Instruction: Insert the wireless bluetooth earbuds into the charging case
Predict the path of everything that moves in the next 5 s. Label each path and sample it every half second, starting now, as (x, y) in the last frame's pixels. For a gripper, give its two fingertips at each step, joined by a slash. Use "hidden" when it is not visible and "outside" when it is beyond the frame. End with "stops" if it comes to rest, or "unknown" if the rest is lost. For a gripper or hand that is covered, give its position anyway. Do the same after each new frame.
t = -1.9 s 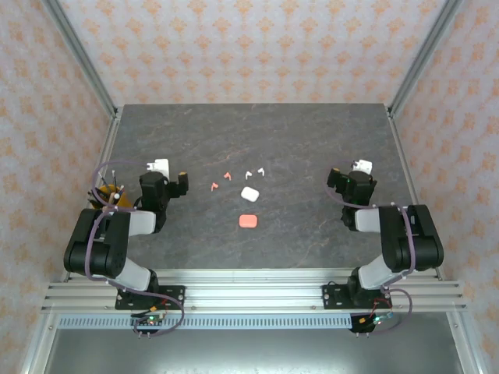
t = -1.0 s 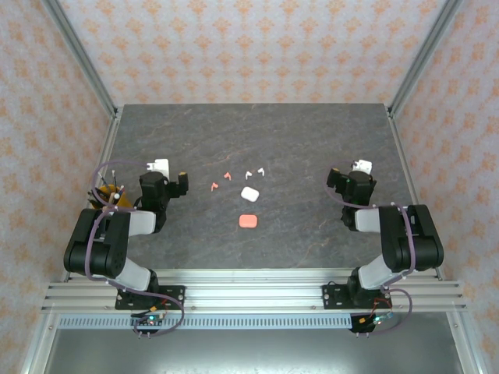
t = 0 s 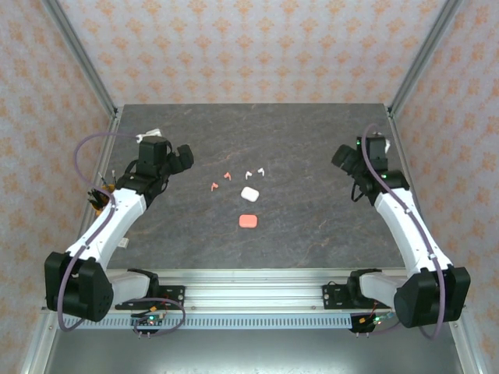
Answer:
robot's left gripper: (156, 161)/(184, 152) (162, 185)/(185, 169) (173, 192)/(194, 175) (175, 191)/(196, 175) (175, 191)/(196, 174) (175, 191)/(195, 174) (175, 191)/(195, 174) (175, 191)/(195, 174) (172, 192)/(194, 175) stops
robot's right gripper: (343, 155)/(367, 169) (277, 195)/(302, 200) (240, 216)/(264, 215) (238, 219)/(261, 219) (238, 219)/(260, 220) stops

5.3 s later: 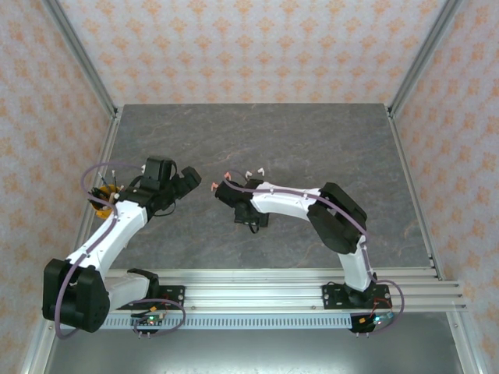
pink charging case: hidden hidden hidden (266, 184) (266, 182) (266, 181) (266, 181) (266, 181) (266, 180) (265, 179) (258, 169)
robot's left gripper: (173, 195)/(195, 178) (181, 200)/(201, 185) (209, 204)/(230, 193) (227, 203)/(247, 196) (245, 193)/(261, 188) (252, 189)/(265, 185) (257, 185)/(268, 181) (261, 182)/(270, 179) (265, 181)/(268, 180) (264, 183)/(267, 181) (249, 166)/(252, 166)
robot's right gripper: (246, 218)/(261, 220) (252, 207)/(267, 212) (265, 190)/(278, 198) (266, 179)/(276, 190) (264, 174)/(274, 186) (263, 174)/(272, 187) (262, 174)/(271, 186) (262, 174)/(271, 186) (263, 174)/(271, 186) (276, 159)/(287, 178) (291, 169)/(306, 183)

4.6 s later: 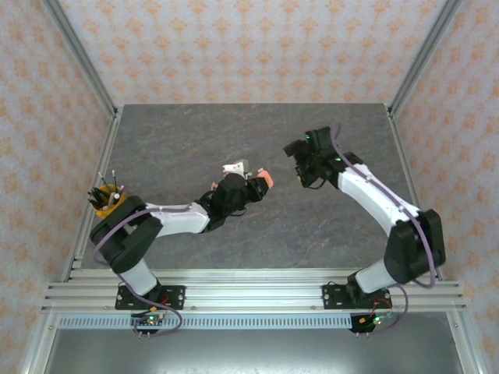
pink charging case: (265, 179) (256, 166) (264, 174) (265, 174) (267, 175) (270, 172) (274, 169) (276, 167) stops
robot's left gripper: (262, 182)/(266, 181) (252, 168)/(255, 167) (261, 176)/(264, 175) (265, 175)/(267, 175) (263, 175)/(266, 175) (265, 175)/(268, 175) (271, 174)/(273, 174) (274, 168)/(275, 167) stops
robot's right gripper: (287, 154)/(297, 174) (289, 170)/(303, 181) (279, 173)/(291, 181) (270, 172)/(283, 179) (283, 180)/(295, 188) (283, 179)/(294, 185) (281, 177)/(288, 181) (281, 175)/(288, 178) (283, 171)/(288, 173) stops

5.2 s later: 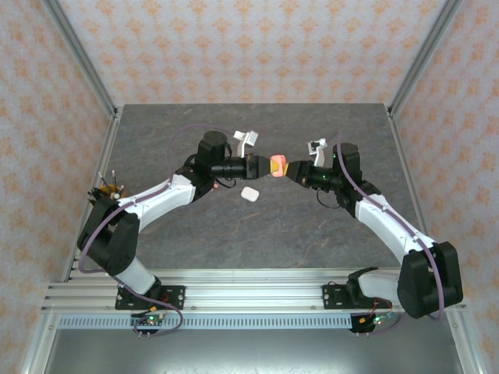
pink charging case: (278, 165) (279, 164) (281, 161) (282, 159) (284, 158) (286, 157) (281, 161) (272, 164) (267, 168) stops
robot's left gripper: (276, 167)/(277, 167) (276, 166)/(278, 166) (275, 166)/(280, 165) (262, 163)/(276, 163) (234, 154)/(260, 159) (203, 147)/(232, 157) (228, 154)/(250, 169) (246, 165)/(259, 180) (253, 171)/(261, 182) (258, 172)/(264, 180) (259, 174)/(264, 180)
robot's right gripper: (282, 170)/(284, 171) (284, 170)/(284, 170) (285, 169)/(285, 169) (288, 166)/(288, 166) (290, 164)/(290, 164) (296, 160)/(296, 160) (291, 162)/(291, 162) (282, 163)/(282, 163) (276, 165)/(276, 165) (272, 168)/(272, 168) (272, 169)/(272, 169)

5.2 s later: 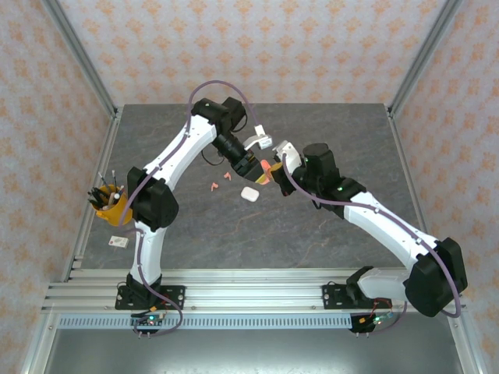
pink charging case: (266, 171) (266, 172) (266, 172) (265, 172) (258, 171) (234, 159) (209, 147) (185, 135) (170, 131) (170, 135) (172, 138)
robot's left gripper: (259, 176)/(263, 181) (260, 178)/(263, 182) (261, 180)/(264, 183) (262, 180)/(263, 182) (255, 177)/(257, 178) (231, 159)/(235, 162) (204, 154)/(210, 156) (184, 137)/(190, 137) (172, 137)/(178, 136) (173, 140)/(179, 139) (175, 143)/(181, 142)
robot's right gripper: (272, 169)/(272, 169) (272, 170)/(272, 170) (272, 170)/(272, 170) (273, 169)/(273, 169) (278, 162)/(297, 151) (287, 164)/(315, 160) (268, 170)/(287, 172) (218, 177)/(237, 180) (209, 178)/(224, 184) (209, 182)/(222, 187) (209, 183)/(220, 187)

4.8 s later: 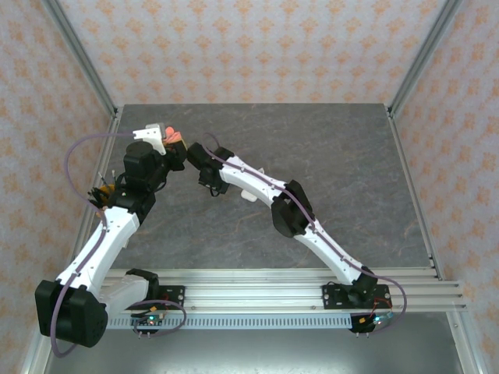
pink charging case: (172, 137) (172, 139) (173, 140) (174, 140) (174, 140) (174, 141) (174, 141) (174, 142) (174, 142) (174, 145) (176, 155)
robot's left gripper: (175, 142)/(181, 141) (175, 145)/(181, 144) (176, 145)/(182, 145) (177, 145)/(182, 145) (177, 146)/(182, 145) (177, 146)/(182, 145) (177, 147)/(182, 146) (177, 147)/(183, 146) (177, 147)/(183, 147) (176, 148)/(182, 147) (180, 161)/(185, 160)
robot's right gripper: (209, 183)/(220, 187) (210, 184)/(220, 188) (213, 186)/(221, 189) (218, 192)/(228, 194) (216, 193)/(228, 193) (218, 189)/(229, 188) (219, 190)/(229, 188) (219, 189)/(227, 188) (219, 187)/(224, 187) (222, 186)/(228, 185) (229, 178)/(234, 178)

